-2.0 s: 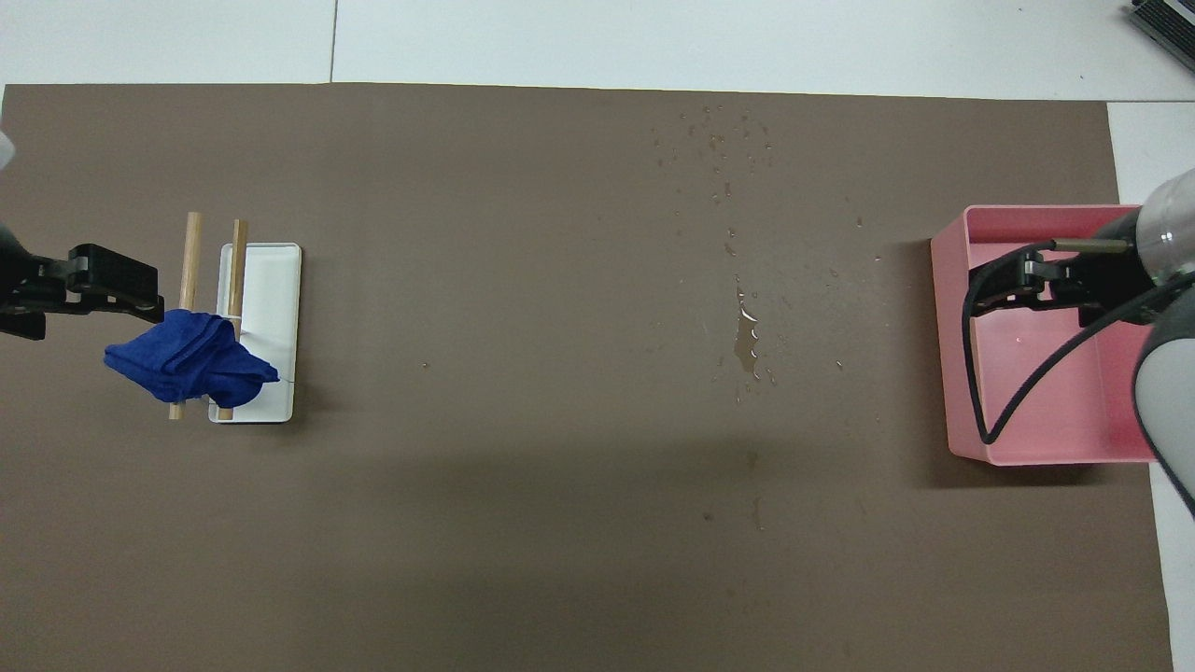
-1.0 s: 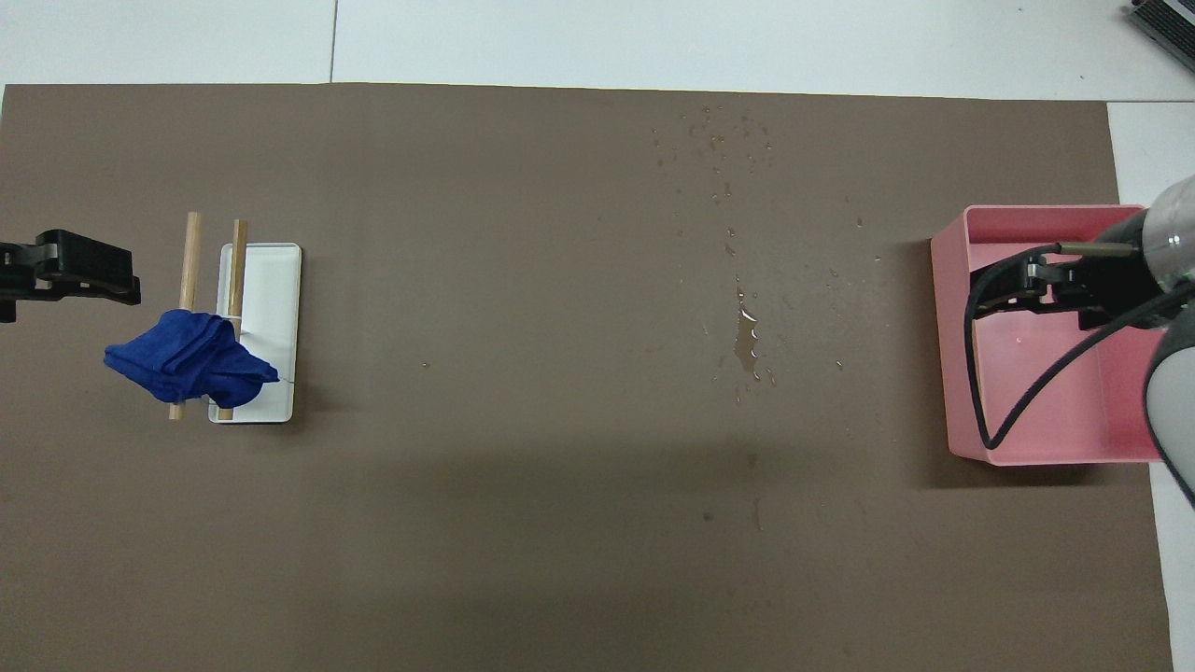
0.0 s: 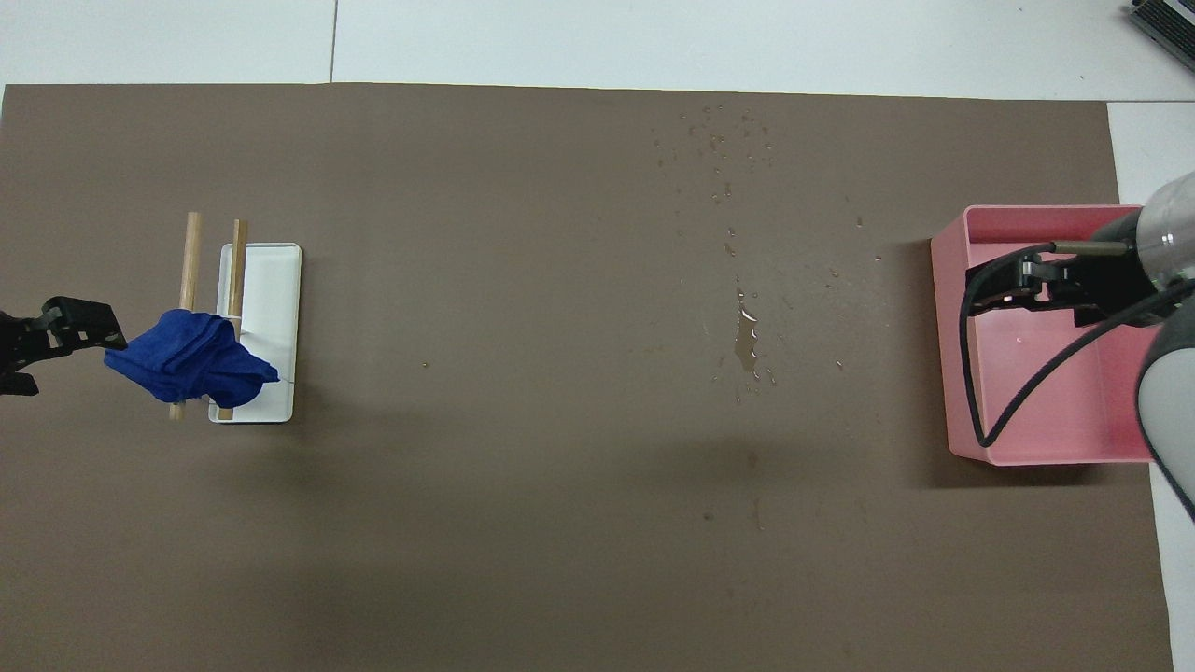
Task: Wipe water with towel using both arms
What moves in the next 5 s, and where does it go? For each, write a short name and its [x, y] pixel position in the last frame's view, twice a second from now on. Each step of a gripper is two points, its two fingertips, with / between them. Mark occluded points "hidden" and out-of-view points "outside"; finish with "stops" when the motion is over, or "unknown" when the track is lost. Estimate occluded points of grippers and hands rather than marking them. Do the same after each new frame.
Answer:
blue towel: [190, 358] [190, 358] [191, 358] [196, 356] [204, 350] [225, 323] [311, 314] [487, 320] [601, 281] [645, 254] [664, 255]
robot's left gripper: [110, 339]/[25, 381] [121, 309]/[66, 375] [137, 313]/[99, 385] [148, 315]/[126, 375] [153, 331]/[149, 343] [173, 306]/[168, 317] [233, 276]/[229, 290] [436, 303]/[435, 318] [570, 273]/[576, 289] [586, 249]/[594, 264] [620, 273]/[627, 288]
robot's right gripper: [1075, 315]/[972, 305] [1074, 317]/[971, 307] [1073, 319]/[970, 309] [1073, 322]/[970, 312] [1073, 322]/[970, 313] [1072, 319]/[969, 309] [977, 322]/[886, 280] [819, 342]/[768, 256] [725, 351]/[703, 256] [681, 321]/[667, 221] [681, 285]/[667, 184]

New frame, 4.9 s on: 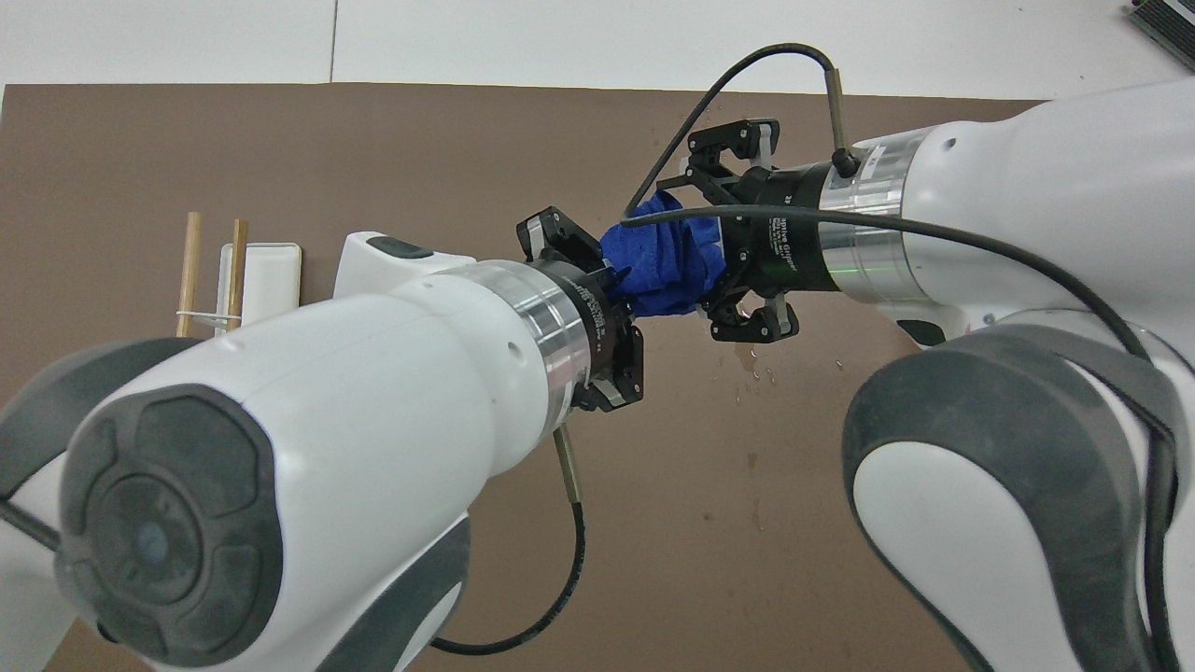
blue towel: [665, 256] [657, 252] [650, 254] [650, 258] [674, 281] [745, 258] [754, 223] [737, 213] [723, 224] [728, 260] [737, 323]
robot's left gripper: [620, 273]/[627, 288] [619, 274]/[627, 289] [624, 278]/[631, 293] [624, 273]/[639, 310] [523, 225]/[531, 336] [318, 225]/[282, 323] [148, 254]/[79, 336] [144, 294]/[41, 334] [208, 306]/[105, 324] [217, 351]/[109, 359] [256, 367]/[147, 369]
robot's right gripper: [680, 291]/[667, 189] [670, 282]/[654, 188] [655, 250]/[652, 230] [659, 247]/[656, 230] [692, 257]/[687, 242] [764, 237]/[760, 223] [767, 202]/[763, 192] [749, 190]/[744, 181] [733, 210]/[728, 202] [739, 252]/[734, 244] [749, 318]/[743, 309]

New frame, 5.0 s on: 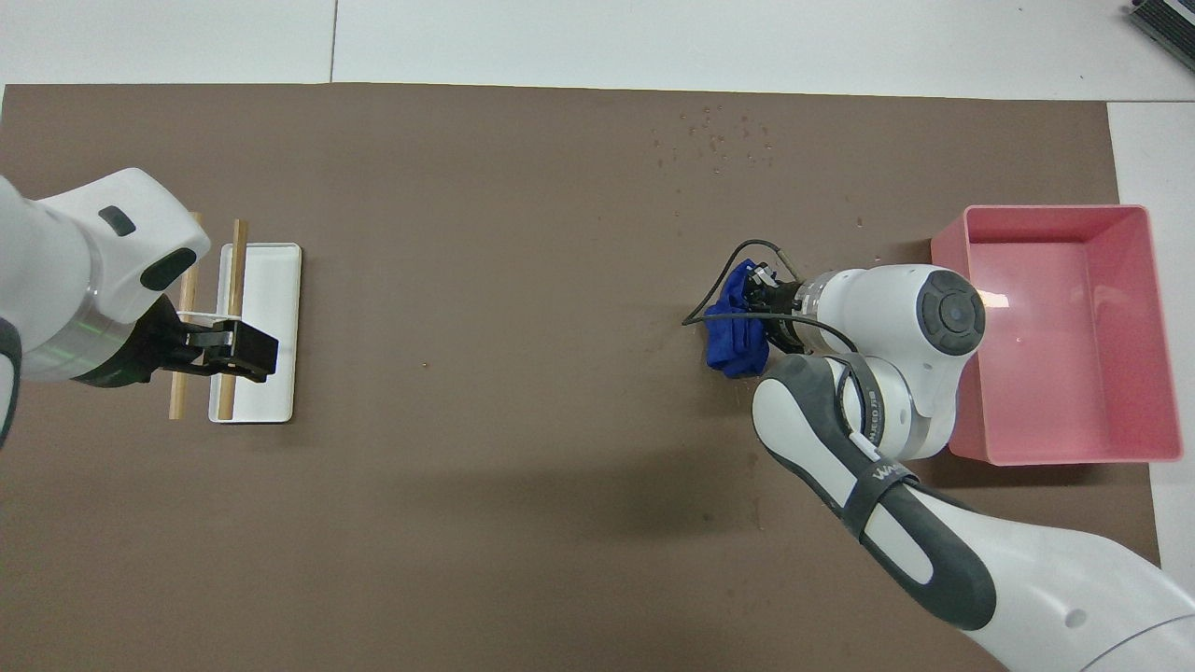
blue towel: [738, 325] [751, 370] [757, 407] [766, 447] [833, 424] [954, 359] [1058, 334] [1049, 377] [1023, 394] stops
robot's left gripper: [256, 367]/[147, 369] [189, 343]/[74, 353] [197, 348]/[84, 358] [192, 349]/[79, 360] [186, 349]/[73, 360] [185, 352]/[71, 363] [168, 338]/[50, 350] [188, 326]/[80, 341] [200, 347]/[95, 364] [198, 358]/[92, 375] [197, 365]/[91, 383]
robot's right gripper: [749, 319]/[744, 310] [762, 364]/[757, 355] [769, 405]/[763, 396] [776, 444]/[769, 435] [827, 425]/[821, 415] [965, 339]/[958, 328] [1074, 321]/[1064, 313] [1056, 370]/[1047, 364] [1094, 371]/[1046, 345] [1089, 341]/[1010, 322] [1020, 322]/[926, 317]

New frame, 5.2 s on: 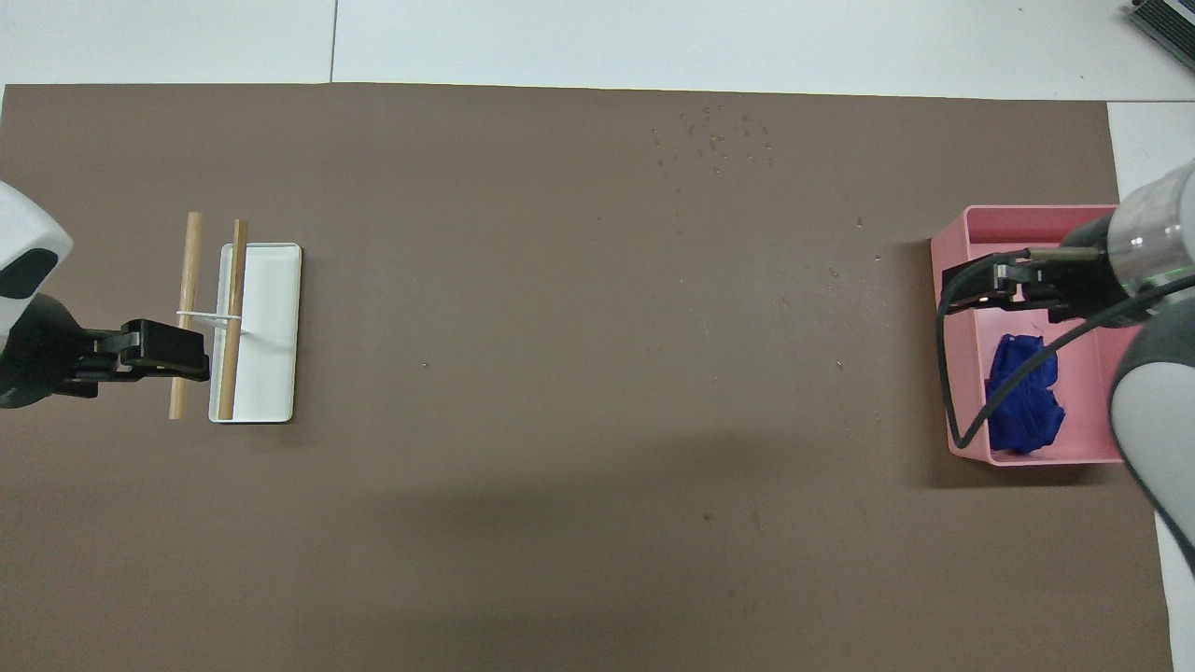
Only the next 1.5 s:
robot's left gripper: [197, 366]/[91, 383] [176, 368]/[70, 388] [175, 369]/[69, 389] [163, 374]/[57, 398]
robot's right gripper: [1047, 312]/[947, 304] [1101, 323]/[996, 310] [1097, 332]/[992, 320] [1095, 333]/[990, 322]

